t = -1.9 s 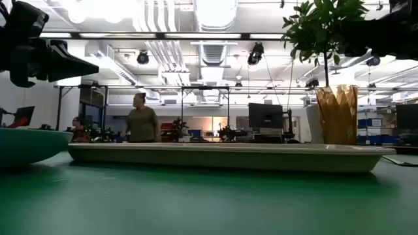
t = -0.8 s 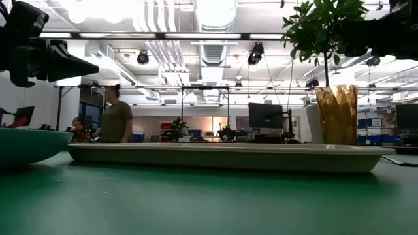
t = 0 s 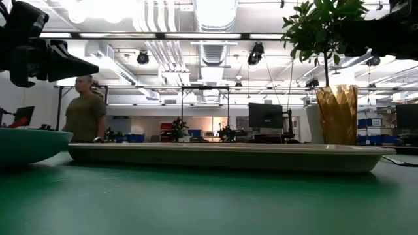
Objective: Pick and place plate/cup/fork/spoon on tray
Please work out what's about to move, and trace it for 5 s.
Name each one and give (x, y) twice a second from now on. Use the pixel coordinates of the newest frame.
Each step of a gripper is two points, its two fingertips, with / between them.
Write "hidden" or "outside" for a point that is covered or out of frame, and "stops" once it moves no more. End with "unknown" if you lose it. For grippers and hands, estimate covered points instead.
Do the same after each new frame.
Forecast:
robot's left gripper: (97, 72)/(97, 72) (97, 72)/(97, 72) (95, 24)/(95, 24) outside outside outside (137, 20)/(137, 20) (187, 38)/(187, 38) (134, 116)/(134, 116) (104, 140)/(104, 140) (103, 142)/(105, 143)
robot's right gripper: (343, 27)/(339, 28) (343, 27)/(339, 28) (336, 27)/(332, 31) outside outside outside outside stops

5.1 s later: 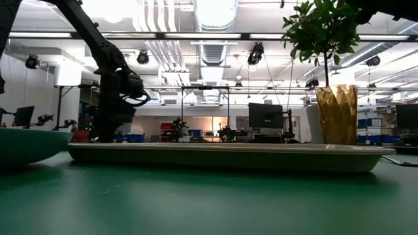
metal fork: hidden hidden hidden hidden hidden hidden hidden (120, 116) (132, 119) (152, 124) (159, 138)
robot's left gripper: (103, 142)/(107, 144) (105, 144)/(109, 146) (108, 145)/(111, 146) (102, 146)/(106, 146) (96, 143)/(102, 145) (97, 146)/(100, 147) (100, 149)/(101, 150) (111, 133)/(111, 133) (150, 86)/(150, 86) (176, 103)/(176, 103) (165, 137)/(164, 137)

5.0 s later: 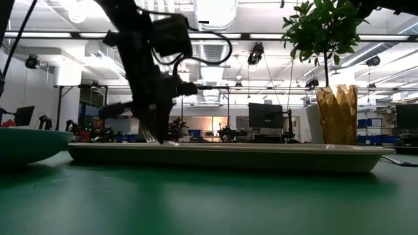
metal fork: (158, 140) (153, 144) (153, 144) (153, 144) (153, 144) (151, 144) (151, 144) hidden hidden hidden hidden
robot's left gripper: (164, 139)/(163, 140) (171, 132)/(166, 135) (159, 130)/(158, 131) (144, 146)/(144, 146) (147, 148)/(147, 148) (167, 136)/(167, 136) (186, 125)/(186, 125) (178, 144)/(178, 144) (149, 134)/(149, 134) (135, 148)/(135, 148) (148, 147)/(148, 147)

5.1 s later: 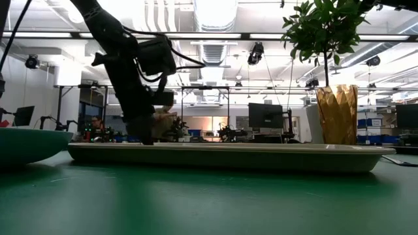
metal fork: hidden (146, 144) hidden hidden (152, 144) (160, 144) (162, 144) hidden (159, 144) stops
robot's left gripper: (151, 146)/(151, 146) (159, 145)/(159, 145) (141, 148)/(141, 148) (160, 137)/(160, 137) (143, 136)/(143, 136) (164, 145)/(164, 145) (172, 131)/(172, 131) (151, 150)/(151, 150) (138, 138)/(138, 138) (135, 147)/(135, 147) (124, 149)/(124, 149)

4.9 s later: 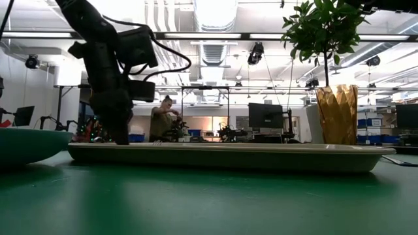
teal plate: (27, 146) (27, 146) (27, 146) (27, 146) (27, 146) (27, 146) (68, 64) (211, 63) (214, 111) (212, 128) (213, 135)
robot's left gripper: (125, 151)/(125, 151) (123, 137)/(123, 137) (32, 104)/(32, 104) (18, 118)/(10, 116) (14, 138)/outside (5, 143)/(4, 143) (64, 89)/(64, 89) (166, 62)/(166, 62) (170, 101)/(170, 101) (168, 118)/(168, 118) (165, 119)/(167, 119)

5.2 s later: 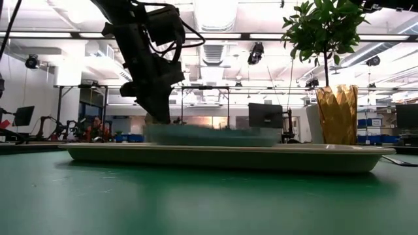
teal plate: (213, 137) (214, 135) (211, 140) (202, 140) stops
robot's left gripper: (163, 121)/(166, 121) (187, 131)/(191, 131) (176, 148)/(179, 148) (188, 98)/(190, 97) (182, 42)/(182, 41) (168, 15)/(168, 13) (168, 14)/(168, 13) (168, 15)/(168, 14) (168, 16)/(168, 16) stops
robot's right gripper: outside outside outside outside outside (349, 76)/(351, 84) (380, 106)/(386, 109) (374, 134)/(386, 137) (369, 161)/(386, 162) (372, 161)/(381, 162) (376, 128)/(376, 128)

